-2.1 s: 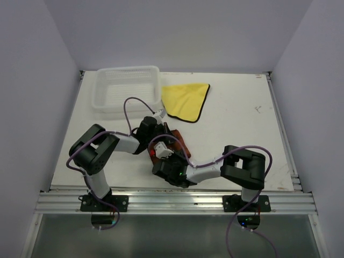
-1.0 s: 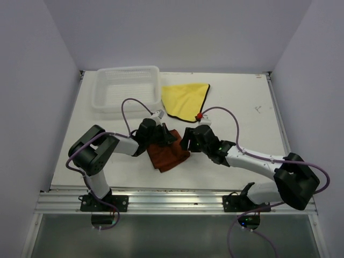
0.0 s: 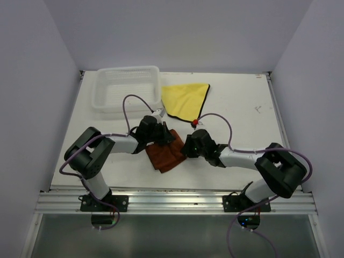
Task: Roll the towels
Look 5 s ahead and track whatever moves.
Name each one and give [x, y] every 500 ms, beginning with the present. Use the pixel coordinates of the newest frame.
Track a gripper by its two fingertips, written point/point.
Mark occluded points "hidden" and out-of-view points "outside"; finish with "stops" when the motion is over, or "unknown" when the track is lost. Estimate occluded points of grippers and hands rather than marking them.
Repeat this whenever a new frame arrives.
brown towel: [167, 151] [172, 153] [171, 153] [171, 155] [170, 158] [169, 158] [169, 159] [168, 158] [169, 158] [166, 161] [164, 164]
robot's left gripper: [174, 138]/[174, 138] [172, 132]/[172, 132] [171, 130]/[171, 130] [171, 144]/[171, 144] [171, 146]/[171, 146] [171, 146]/[171, 146] [170, 146]/[170, 146] [169, 147]/[169, 147] [165, 136]/[165, 136] [165, 137]/[165, 137] [163, 150]/[163, 150]
robot's right gripper: [182, 151]/[183, 151] [188, 151]/[190, 150] [181, 156]/[183, 155] [175, 162]/[176, 160] [174, 162]/[178, 158] [175, 157]/[184, 152] [175, 157]/[187, 155] [177, 161]/[179, 161] [181, 159]/[181, 159] [171, 165]/[172, 164] [168, 167]/[169, 167]

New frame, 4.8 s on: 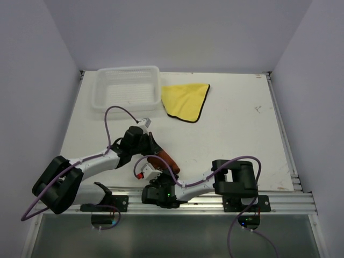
brown towel: [164, 163] [164, 165] [164, 165] [164, 165] [163, 165] [164, 163] [163, 161] [160, 157] [159, 156] stops
robot's left gripper: [162, 149]/[162, 149] [163, 152]/[163, 152] [163, 151]/[163, 151] [162, 152]/[162, 152] [161, 151]/[162, 151] [152, 142]/[167, 141] [148, 148]/[164, 146] [143, 146]/[160, 144] [142, 147]/[159, 143] [149, 152]/[165, 147] [149, 156]/[165, 151]
robot's right gripper: [168, 167]/[169, 167] [168, 170]/[175, 163] [167, 163]/[181, 156] [166, 169]/[177, 166] [168, 170]/[170, 169] [171, 166]/[174, 164] [165, 163]/[167, 162] [162, 161]/[164, 160] [162, 161]/[164, 160] [159, 161]/[161, 160] [157, 160]/[159, 159]

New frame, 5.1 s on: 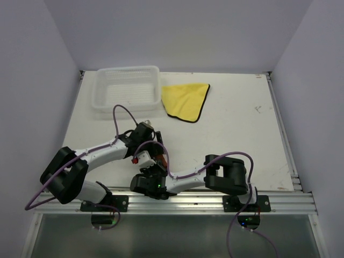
brown towel: [156, 156] [156, 155] [154, 154] [152, 151] [146, 119] [131, 85] [136, 89] [140, 90] stops
robot's left gripper: [149, 157]/[165, 153] [150, 155]/[163, 154] [150, 156]/[159, 155] [149, 153]/[156, 153] [143, 121]/[150, 121] [124, 74]/[130, 72] [133, 91]/[139, 89] [138, 96]/[144, 93] [135, 95]/[149, 90] [131, 89]/[146, 84] [124, 82]/[140, 78]
robot's right gripper: [157, 160]/[159, 159] [155, 160]/[157, 159] [152, 163]/[161, 158] [154, 171]/[167, 165] [170, 170]/[184, 166] [182, 160]/[197, 157] [186, 157]/[200, 155] [184, 157]/[198, 155] [183, 157]/[196, 155] [183, 158]/[196, 156] [187, 140]/[197, 140]

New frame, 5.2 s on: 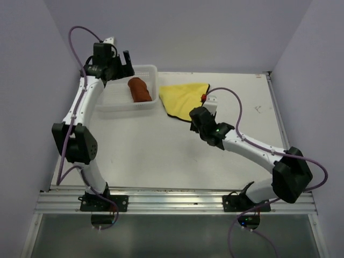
yellow and black towel: [185, 101] [185, 101] [185, 101] [185, 101] [197, 115] [209, 127] [209, 134] [213, 138] [210, 141] [201, 146] [193, 156]
robot's left gripper: [116, 76]/[134, 72] [121, 108]/[139, 108] [124, 105]/[142, 106] [125, 105]/[143, 106] [126, 104]/[144, 106] [147, 122]/[163, 129] [181, 144]/[196, 158] [193, 122]/[203, 128] [185, 130]/[185, 130] [180, 140]/[180, 140] [179, 148]/[179, 148]
robot's right gripper: [195, 123]/[203, 123] [195, 118]/[202, 120] [193, 118]/[201, 120] [197, 119]/[197, 119] [210, 114]/[210, 114] [214, 114]/[214, 114] [214, 119]/[214, 119] [219, 124]/[219, 124] [223, 124]/[223, 124] [223, 128]/[223, 128] [224, 139]/[224, 139]

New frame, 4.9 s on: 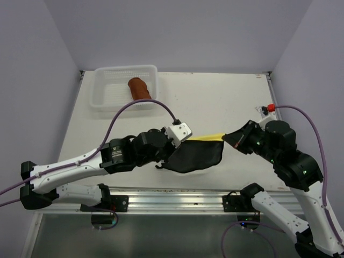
yellow and black towel: [193, 154] [190, 158] [184, 158] [186, 153] [187, 150] [187, 147] [187, 140] [186, 143] [183, 150] [185, 156] [180, 165]
robot's left gripper: [180, 144]/[180, 144] [175, 156]/[175, 156] [168, 138]/[169, 139] [166, 130]/[168, 132] [164, 125]/[165, 127] [159, 127]/[159, 127] [156, 120]/[156, 120] [155, 129]/[155, 129] [152, 134]/[152, 134] [149, 145]/[149, 145] [156, 144]/[156, 144]
robot's right gripper: [224, 136]/[224, 136] [220, 147]/[220, 147] [213, 140]/[213, 140] [210, 132]/[210, 132] [210, 126]/[210, 126] [208, 122]/[208, 122] [214, 115]/[214, 115] [222, 133]/[222, 133] [221, 140]/[221, 140] [226, 146]/[226, 146] [219, 152]/[219, 152]

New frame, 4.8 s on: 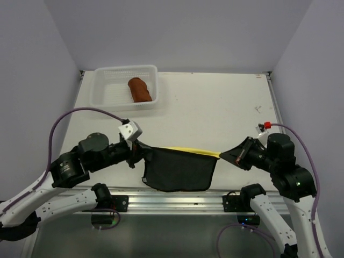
yellow and black towel: [180, 168] [181, 159] [184, 152] [186, 154] [187, 157] [188, 159] stops
robot's left gripper: [153, 148]/[153, 148] [158, 134]/[158, 134] [159, 128]/[159, 128] [163, 136]/[163, 136] [165, 151]/[165, 151] [168, 158]/[168, 158] [167, 162]/[167, 162] [165, 167]/[165, 167] [165, 169]/[165, 169] [166, 170]/[166, 170] [169, 172]/[169, 172]
robot's right gripper: [221, 154]/[221, 154] [215, 139]/[215, 139] [210, 128]/[210, 128] [210, 129]/[210, 129] [214, 138]/[214, 138] [218, 149]/[218, 149] [220, 157]/[220, 157] [218, 164]/[218, 164] [216, 164]/[216, 164] [218, 163]/[218, 163] [220, 161]/[220, 161]

